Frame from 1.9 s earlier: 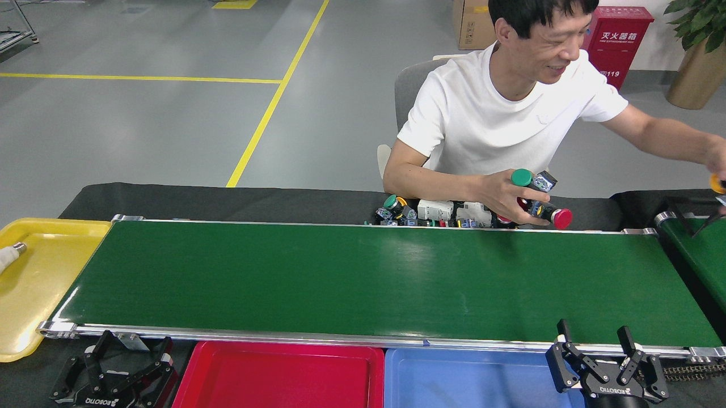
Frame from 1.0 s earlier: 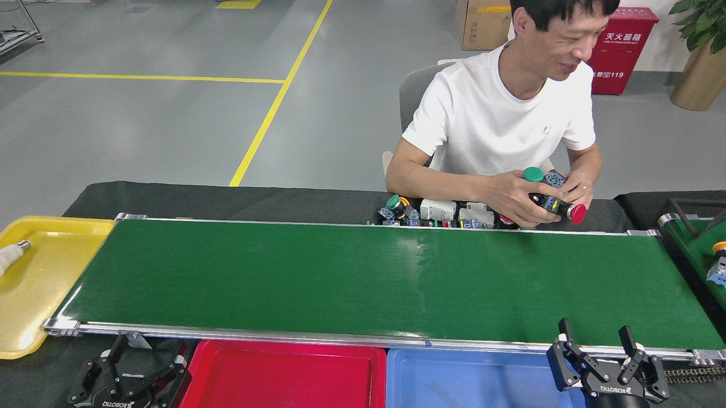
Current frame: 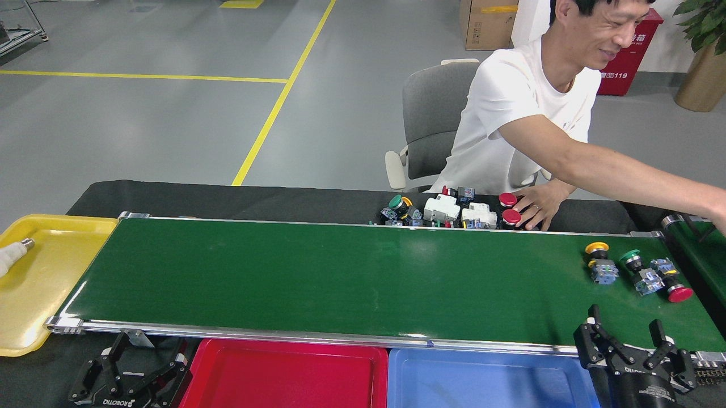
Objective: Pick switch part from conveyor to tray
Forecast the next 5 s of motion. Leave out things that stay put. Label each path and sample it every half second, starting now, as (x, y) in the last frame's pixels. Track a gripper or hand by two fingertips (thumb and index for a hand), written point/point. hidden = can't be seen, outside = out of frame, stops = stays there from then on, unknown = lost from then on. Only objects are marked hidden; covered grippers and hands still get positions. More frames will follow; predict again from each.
yellow push button switch: (600, 264) (585, 265) (561, 265) (542, 265) (525, 265) (502, 263) (481, 261) (458, 260) (421, 255) (384, 253) (353, 253)
red push button switch: (670, 280) (654, 283) (629, 283) (612, 283) (597, 280) (557, 284) (447, 336) (369, 371) (354, 374) (343, 376) (338, 375)
green push button switch: (641, 272) (625, 276) (600, 276) (588, 269) (579, 267) (537, 275) (425, 327) hidden hidden hidden hidden
green push button switch: hidden hidden (694, 261) (687, 268) (672, 274) (647, 271) (627, 270) (603, 269) (563, 260) (523, 253) (490, 249)
red push button switch: hidden hidden (695, 282) (684, 287) (667, 291) (641, 288) (620, 288) (597, 287) (554, 277) (515, 270) (481, 267)
red push button switch: hidden hidden (716, 320) (706, 330) (690, 336) (663, 333) (639, 332) (613, 330) (569, 319) (529, 311) (494, 306)
red push button switch: (510, 221) (516, 222) (513, 222) (516, 219) (531, 215) (658, 223) hidden (719, 322) (637, 304) (580, 293) (540, 290)
red push button switch: (507, 204) (512, 205) (515, 206) (525, 208) (543, 207) hidden hidden (701, 287) (636, 280) (591, 272) (556, 267)
green push button switch: hidden hidden hidden hidden hidden hidden hidden hidden (686, 281) (636, 276) (595, 273)
white circuit breaker: (479, 216) (484, 219) (485, 219) (489, 221) (494, 224) (493, 224) (495, 224) (539, 222) (698, 199) (710, 239) (682, 263)
white circuit breaker: (441, 210) (446, 211) (449, 212) (453, 216) (458, 219) (456, 219) (458, 219) (459, 219) (445, 217) (428, 214) (431, 211)
yellow push button switch: (412, 212) (417, 213) (418, 213) (423, 213) (429, 214) (428, 213) (430, 214) (431, 214) (415, 212) (399, 211) (390, 211)
red push button switch: (457, 194) (463, 195) (466, 197) (466, 202) hidden (459, 206) hidden (473, 206) (457, 204) (440, 202) (430, 201)
green mushroom button switch: (391, 210) (396, 211) (398, 211) (403, 211) (410, 212) (409, 211) (410, 211) (412, 211) (397, 210) (381, 210) (394, 210)
hand on the left: outside (660, 242)/(690, 242) (523, 208)/(516, 215) (460, 199)/(473, 214) (459, 207)/(487, 220) (461, 209)/(487, 221) (462, 215)/(490, 226) (532, 206)/(540, 225) (455, 204)/(481, 211) (435, 195)/(428, 206) (414, 188)/(395, 194)
hand on the right: (516, 193)/(517, 212) (516, 195)/(521, 215) (504, 196)/(522, 222) (513, 201)/(516, 221) (535, 200)/(524, 215) (654, 209)/(657, 223) outside (549, 198)/(554, 222) (682, 188)/(708, 190) (549, 181)/(566, 195) (439, 194)/(443, 211)
robot's left gripper: (128, 335)/(182, 339) (143, 334)/(195, 340) (144, 335)/(197, 341) (145, 335)/(197, 341) (160, 323)/(210, 331) (161, 323)/(210, 331) (159, 323)/(209, 332) (158, 315)/(210, 325) (272, 267)/(316, 290) (333, 258)/(375, 272) (329, 254)/(369, 266)
robot's right gripper: (653, 319)/(596, 306) (664, 289)/(610, 274) (633, 293)/(580, 281) (632, 295)/(580, 282) (593, 276)/(588, 276) (556, 265)/(551, 265) (429, 338)/(396, 370) (439, 315)/(402, 341) (595, 302)/(547, 295) (614, 343)/(563, 338) (541, 309)/(492, 310)

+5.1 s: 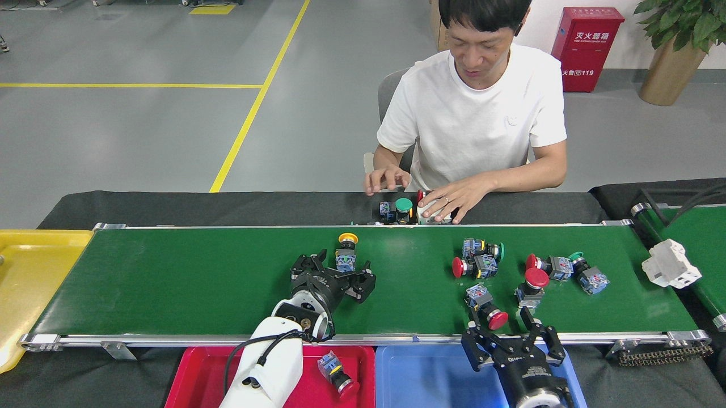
yellow push button switch: (346, 253) (340, 249) (340, 263) (312, 368) (310, 386) (308, 387) (303, 388) (303, 387) stops
red push button switch: (338, 374) (342, 372) (356, 372) (359, 372) (346, 377) stops
green push button switch: (483, 249) (468, 250) (467, 254) (454, 256) (433, 254) (408, 252) (380, 250) (360, 248) (342, 246) (335, 241) (325, 240)
red push button switch: (474, 266) (459, 266) (456, 271) (443, 272) (421, 270) (395, 268) (367, 266) (347, 263) (336, 259) (325, 256) (286, 248)
red push button switch: (487, 306) (481, 297) (497, 314) (421, 361) (381, 359) stops
red push button switch: (532, 290) (518, 282) (518, 288) (502, 291) (478, 290) (451, 287) (420, 284) (396, 281) (375, 278) (364, 275) (369, 281)
red push button switch: (549, 267) (536, 269) (535, 277) (522, 280) (501, 278) (474, 276) (444, 273) (420, 270) (399, 267) (382, 266) (361, 263)
green push button switch: (588, 273) (572, 276) (573, 286) (559, 290) (536, 289) (510, 284) (479, 282) (455, 278) (433, 272) (413, 263) (395, 262)
white circuit breaker: (670, 264) (615, 274) (610, 289) (598, 294) (576, 293) (549, 287) (517, 285) (494, 283) (472, 279) (463, 274) (503, 307)
white circuit breaker: (436, 211) (469, 213) (512, 224) (524, 228) (527, 229) (525, 228) (516, 226) (520, 224) (537, 221) (610, 233) (625, 300)
yellow push button switch: (389, 211) (395, 210) (429, 206) (448, 218) (462, 209) (519, 197) (590, 268) (565, 273) (543, 271) (523, 269) (506, 270)
red push button switch: (429, 201) (461, 201) (505, 206) (470, 208) (479, 199) (531, 195) (622, 271) (609, 273) (586, 271) (566, 270) (549, 270)
green mushroom button switch: (403, 210) (389, 211) (425, 209) (451, 204) (465, 194) (508, 211) (578, 296) (556, 296) (533, 293) (523, 287) (516, 291)
green mushroom button switch: hidden hidden (408, 221) (429, 223) (456, 208) (531, 188) (615, 286) (610, 313) (584, 310) (562, 308) (549, 311)
green mushroom button switch: hidden hidden hidden hidden (462, 228) (459, 226) (451, 224) (453, 223) (461, 221) (490, 223) (502, 224)
red push button switch: hidden hidden hidden hidden hidden hidden hidden hidden (499, 228) (528, 227) (538, 226)
hand on the left: (407, 187)/(391, 189) (400, 204)/(378, 217) (431, 204)/(415, 224) (459, 196)/(443, 215) (472, 183)/(467, 202) (525, 193)/(521, 212) (567, 260)/(560, 274) (476, 204)/(468, 215) (490, 222)/(474, 229) (518, 227)/(505, 232) (524, 224)/(510, 233)
hand on the right: (422, 201)/(422, 215) (453, 201)/(464, 212) (490, 197)/(495, 205) (462, 201)/(463, 221) (468, 195)/(468, 209) (528, 191)/(532, 209) (595, 242)/(612, 267) (544, 201)/(552, 211) (526, 215)/(542, 228) (596, 209)/(613, 224) (540, 198)/(543, 213)
robot's left gripper: (328, 253)/(368, 265) (340, 250)/(342, 250) (343, 266)/(346, 268) (285, 342)/(321, 379) (190, 328)/(238, 343) (180, 317)/(228, 331) (271, 274)/(308, 297) (307, 254)/(342, 275) (320, 250)/(356, 267) (329, 245)/(335, 247) (292, 243)/(304, 248)
robot's right gripper: (522, 310)/(476, 312) (480, 288)/(476, 288) (484, 308)/(480, 309) (425, 348)/(390, 379) (428, 326)/(391, 350) (595, 274)/(547, 270) (640, 354)/(586, 345) (563, 308)/(514, 303) (498, 280)/(453, 277) (462, 270)/(456, 270) (512, 313)/(506, 316)

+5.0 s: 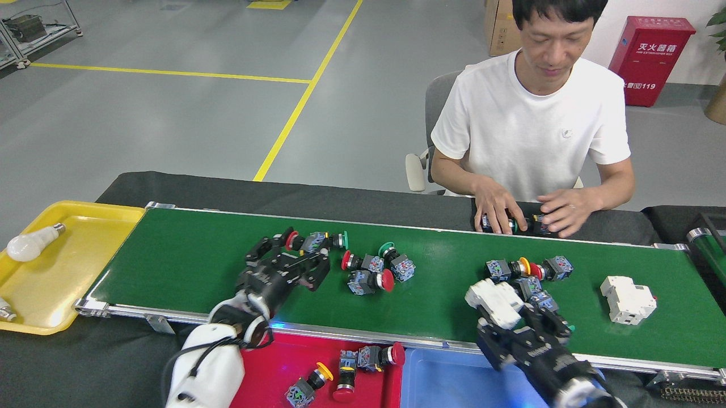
yellow push button switch: (309, 385) (307, 387) (306, 388) (305, 387) (304, 387) (300, 388) (305, 387) (301, 389) (292, 391) (289, 392) (284, 392)
red push button switch: (346, 375) (343, 378) (344, 379) (343, 378) (342, 378) (337, 378) (342, 378) (337, 379) (330, 381) (325, 381) (321, 381)
green push button switch: (327, 240) (304, 241) (282, 240) (261, 239) (239, 237) (210, 239) (198, 235) (172, 235) (138, 241) (113, 242) (85, 245)
red push button switch: (381, 357) (378, 359) (379, 360) (378, 359) (377, 358) (371, 358) (376, 358) (372, 358) (364, 359) (359, 359) (355, 358)
red push button switch: (370, 281) (356, 286) (333, 285) (310, 283) (289, 279) (278, 280) (263, 318) (244, 394) (235, 400) (232, 401) (228, 401)
red push button switch: (363, 263) (338, 264) (314, 262) (293, 260) (269, 259) (240, 259) (227, 256) (200, 257) (166, 261) (139, 263) (111, 265)
green push button switch: (397, 262) (372, 261) (348, 259) (327, 257) (303, 255) (273, 252) (261, 249) (234, 250) (201, 254) (175, 255) (147, 257)
white circuit breaker: (495, 303) (601, 355) (537, 393) (534, 392) (532, 391) (525, 391) (529, 391) (525, 392) (517, 387) (513, 383) (510, 381)
white circuit breaker: (627, 300) (602, 297) (577, 295) (551, 292) (524, 289) (492, 285) (476, 285) (448, 283) (414, 280) (387, 279) (356, 278)
yellow push button switch: (508, 270) (483, 268) (458, 266) (435, 264) (411, 261) (380, 259) (365, 258) (338, 257) (305, 258) (279, 258) (251, 258)
red push button switch: (551, 270) (526, 267) (501, 266) (477, 263) (452, 261) (421, 258) (406, 257) (380, 256) (347, 255) (321, 255) (293, 255)
green mushroom button switch: (517, 290) (500, 297) (476, 296) (450, 293) (424, 291) (392, 288) (377, 287) (348, 286) (315, 286) (287, 286) (258, 285)
green mushroom button switch: (550, 312) (538, 309) (515, 308) (489, 304) (462, 302) (429, 298) (413, 298) (384, 296) (351, 295) (323, 295) (294, 291)
green mushroom button switch: (499, 224) (531, 223) (562, 228) (613, 303) (585, 298) (551, 293) (536, 295) (506, 292) (471, 287) (443, 285) (413, 275)
red push button switch: (537, 226) (550, 226) (582, 226) (638, 299) (610, 295) (575, 288) (560, 291) (530, 287) (495, 282) (466, 279) (436, 277)
hand on the left: (523, 226)/(508, 233) (531, 208)/(525, 224) (507, 198)/(513, 211) (511, 197)/(516, 210) (514, 189)/(515, 201) outside outside outside outside outside outside
hand on the right: (540, 198)/(542, 212) (537, 195)/(550, 223) (555, 209)/(566, 227) (579, 251)/(607, 269) (517, 197)/(510, 201) outside outside outside outside outside outside
robot's left gripper: (301, 237)/(310, 240) (246, 340)/(281, 375) (164, 329)/(214, 340) (266, 290)/(303, 313) (269, 268)/(306, 284) (288, 272)/(289, 273) (247, 322)/(279, 348) (195, 327)/(236, 351) (146, 328)/(195, 338) (226, 301)/(263, 325) (247, 271)/(280, 287)
robot's right gripper: (503, 306)/(496, 309) (623, 356)/(612, 360) (603, 378)/(567, 388) (602, 281)/(565, 295) (566, 316)/(520, 319) (546, 319)/(503, 330) (554, 317)/(510, 320) (553, 315)/(509, 318) (514, 299)/(470, 308) (505, 291)/(458, 294) (449, 281)/(406, 285)

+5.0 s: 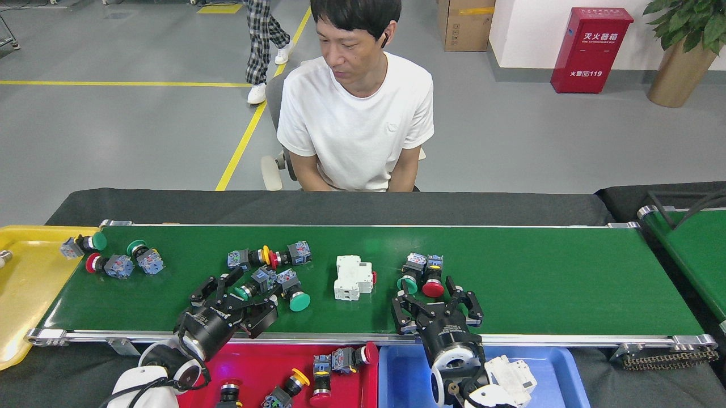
yellow push button switch: (284, 392) (286, 391) (287, 390) (284, 392) (284, 390) (279, 392) (268, 396) (265, 397) (267, 397) stops
red push button switch: (321, 381) (323, 379) (324, 379) (319, 382) (312, 380) (308, 381) (297, 383) (294, 384) (296, 384) stops
green push button switch: (83, 245) (51, 253) (37, 255) (30, 259) (37, 257) (35, 249) (212, 176) (409, 207) (411, 205) stops
red push button switch: (355, 358) (357, 357) (358, 357) (353, 359) (354, 358) (350, 359) (340, 359) (337, 360) (339, 361) stops
red push button switch: (228, 401) (230, 400) (231, 400) (226, 403) (225, 404) (222, 404) (210, 406) (208, 407) hidden (211, 407) (214, 406)
red push button switch: (109, 265) (92, 263) (72, 263) (43, 279) (42, 275) (22, 263) (220, 180) (433, 210) (440, 214) stops
green push button switch: (145, 257) (128, 255) (108, 254) (81, 259) (65, 260) (53, 248) (204, 199) (406, 216) (407, 215) stops
white circuit breaker: (509, 381) (511, 381) (512, 382) (509, 382) (512, 382) (506, 380) (493, 376) (490, 374) (494, 375) stops
white circuit breaker: (354, 278) (333, 277) (310, 277) (284, 279) (261, 278) (234, 280) (199, 284) (199, 279) (295, 316) (394, 374) (425, 391)
yellow push button switch: (248, 258) (230, 258) (209, 257) (183, 259) (161, 259) (134, 262) (93, 272) (62, 275) (44, 276) (26, 287) (21, 289)
red push button switch: (290, 255) (272, 251) (251, 249) (226, 251) (204, 251) (178, 253) (139, 262) (110, 265) (91, 265) (69, 265) (49, 270)
green mushroom button switch: (255, 284) (253, 281) (242, 322) (253, 385) (259, 380) (254, 383) (241, 388) (238, 389) (241, 389) stops
green mushroom button switch: (292, 290) (286, 276) (269, 269) (242, 271) (220, 270) (194, 273) (155, 280) (129, 278) (110, 278) (87, 279) (68, 275)
green mushroom button switch: (411, 274) (395, 262) (372, 257) (347, 257) (326, 257) (299, 258) (263, 262) (235, 264) (216, 264) (194, 266) (174, 266)
red push button switch: (433, 277) (416, 275) (396, 274) (359, 316) (358, 365) hidden hidden hidden hidden hidden hidden
hand on the left: outside outside (306, 170)/(315, 179) (67, 220)/(42, 226) (58, 250)/(12, 277) (54, 253)/(5, 259) (222, 179)/(209, 196) (406, 194)/(422, 207) (307, 178)/(316, 186) (110, 219)/(97, 217) (42, 234)/(21, 232)
robot's left gripper: (251, 269)/(278, 282) (266, 265)/(267, 266) (237, 308)/(252, 318) (190, 356)/(230, 384) (123, 360)/(177, 366) (180, 289)/(223, 300) (181, 285)/(219, 294) (196, 259)/(198, 259) (350, 344)/(355, 350) (399, 350)/(437, 400) (174, 317)/(223, 329)
robot's right gripper: (446, 279)/(403, 283) (412, 271)/(403, 273) (400, 259)/(395, 260) (371, 312)/(340, 349) (386, 311)/(355, 345) (502, 258)/(462, 266) (563, 297)/(515, 299) (589, 323)/(538, 318) (595, 317)/(542, 312) stops

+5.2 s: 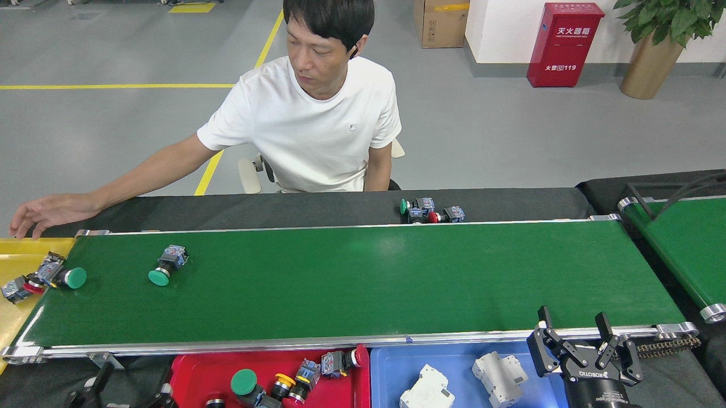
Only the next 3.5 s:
yellow push button switch: (273, 396) (273, 396) (263, 398) (247, 403) (238, 405) (251, 403) (266, 398) (272, 397)
red push button switch: (303, 383) (302, 383) (291, 386) (273, 391) (263, 395) (276, 390) (294, 385) (302, 384)
green push button switch: (417, 205) (418, 206) (402, 205) (375, 204) (356, 205) (375, 204) (413, 201) (427, 202)
red push button switch: (345, 362) (344, 360) (332, 361) (312, 365) (301, 368) (315, 365) (336, 362) (344, 362)
red push button switch: (447, 215) (446, 215) (432, 214) (404, 212) (385, 211) (403, 211) (435, 213) (457, 215)
green push button switch: (415, 215) (416, 215) (400, 215) (375, 214) (356, 215) (374, 214) (408, 214) (428, 216)
white circuit breaker: (500, 379) (500, 378) (486, 372) (465, 363) (452, 358) (467, 363) (490, 375) (500, 379)
white circuit breaker: (427, 391) (426, 391) (415, 388) (397, 386) (387, 384) (400, 386) (419, 390) (426, 392)
yellow push button switch: (20, 288) (16, 284) (11, 289) hidden hidden (87, 208) (326, 211) (389, 215)
red push button switch: (43, 272) (31, 278) (17, 287) hidden hidden (95, 196) (334, 207) (402, 213)
green mushroom button switch: (247, 388) (247, 387) (234, 391) (214, 400) (201, 405) (217, 401) (237, 391) (246, 389)
green mushroom button switch: (62, 273) (46, 272) (29, 284) hidden hidden (87, 175) (343, 204) (408, 219)
green mushroom button switch: (168, 265) (147, 264) (107, 265) (58, 285) (27, 288) (68, 246) (157, 337) (197, 391)
hand on the left: (36, 236)/(14, 235) (46, 253)/(2, 271) (31, 284)/(2, 298) (3, 300)/(0, 308) outside (99, 186)/(71, 219) (330, 188)/(323, 208) (398, 189)/(390, 211)
hand on the right: outside outside outside outside outside outside (362, 163)/(356, 176) (400, 187)/(413, 199)
robot's left gripper: (118, 361)/(173, 366) (108, 299)/(157, 304) (87, 269)/(134, 261) (17, 305)/(71, 287) (15, 301)/(20, 299) (70, 250)/(74, 249) (163, 352)/(175, 359) (141, 372)/(182, 396)
robot's right gripper: (596, 315)/(543, 310) (597, 315)/(544, 309) (596, 312)/(543, 308) (543, 288)/(493, 290) (520, 280)/(471, 286) (532, 289)/(483, 292) (578, 317)/(526, 315) (593, 328)/(539, 324)

